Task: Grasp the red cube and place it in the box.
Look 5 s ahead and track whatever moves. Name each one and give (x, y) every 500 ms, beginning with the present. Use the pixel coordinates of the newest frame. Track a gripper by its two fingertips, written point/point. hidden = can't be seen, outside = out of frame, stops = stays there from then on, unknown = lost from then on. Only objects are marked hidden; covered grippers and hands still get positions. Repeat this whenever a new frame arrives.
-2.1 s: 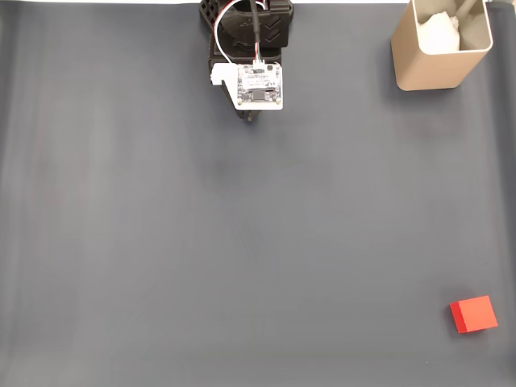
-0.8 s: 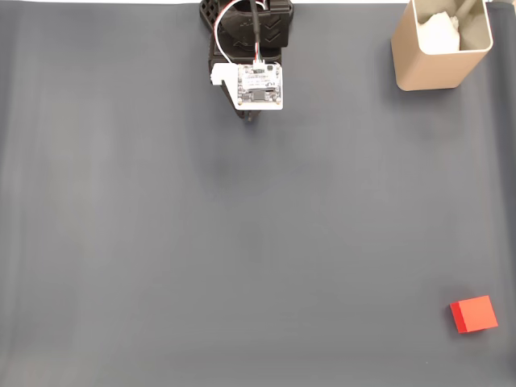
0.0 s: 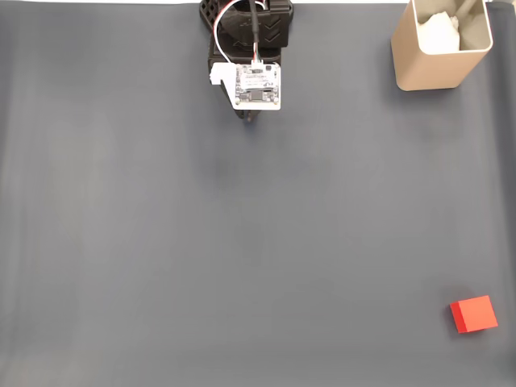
black robot gripper: (242, 119)/(249, 121) (243, 126)/(250, 129) (245, 140)/(252, 142) (248, 147)/(256, 149) (252, 148)/(262, 150) (270, 172)/(280, 173) (323, 188)/(334, 187) (381, 203)/(391, 200) (411, 228)/(429, 222) (433, 255)/(461, 243) (441, 273)/(476, 255)

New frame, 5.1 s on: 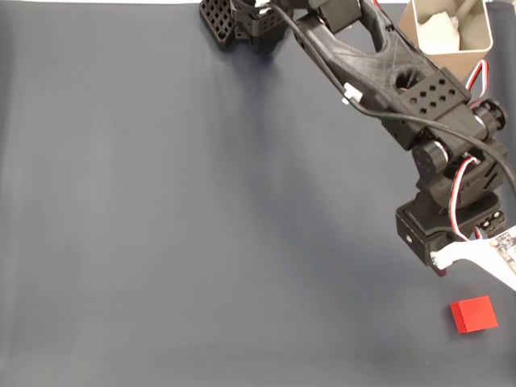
black robot gripper: (443, 277)/(479, 257) (437, 293)/(481, 270) (435, 309)/(484, 282) (442, 320)/(491, 291) (451, 329)/(498, 298) (462, 328)/(504, 297) (469, 331)/(502, 300) (473, 328)/(494, 297) (472, 327)/(491, 294) (468, 324)/(489, 293) (467, 323)/(488, 293)

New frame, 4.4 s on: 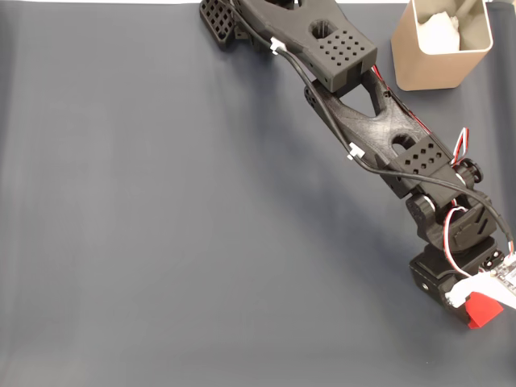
red cube: (479, 308) (478, 308) (477, 303) (476, 276) (475, 249) (472, 189) (469, 109) (468, 47) (462, 26) (475, 9) (472, 4)
black robot gripper: (468, 324)/(489, 293) (467, 323)/(488, 293) (465, 317)/(487, 287) (463, 291)/(485, 261) (460, 265)/(483, 235) (460, 207)/(481, 176) (463, 126)/(478, 95) (468, 65)/(476, 32) (464, 44)/(468, 11) (481, 25)/(481, 0) (478, 17)/(477, 0)

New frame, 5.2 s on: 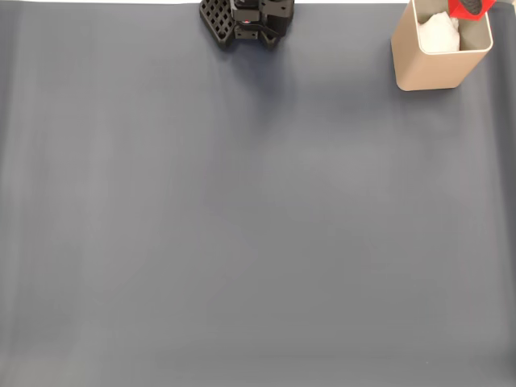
red cube: (471, 2) (470, 1) (470, 0) (462, 7) (444, 24) (426, 40) stops
black robot gripper: (477, 14)/(476, 0) (476, 13)/(475, 0) (475, 12)/(474, 0) (476, 11)/(474, 0) (478, 10)/(475, 0) (481, 10)/(476, 0) (477, 20)/(476, 6) (474, 31)/(476, 12) (470, 42)/(476, 18) (398, 76)/(405, 60) (327, 111)/(335, 103)

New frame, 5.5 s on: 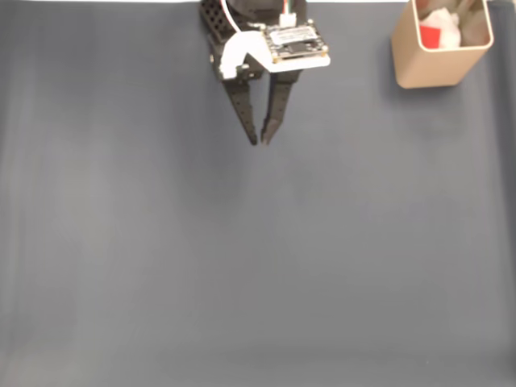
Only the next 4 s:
black robot gripper: (255, 145)/(264, 145) (246, 139)/(255, 140) (242, 141)/(251, 143) (242, 138)/(250, 140) (242, 127)/(249, 129) (242, 120)/(249, 123) stops

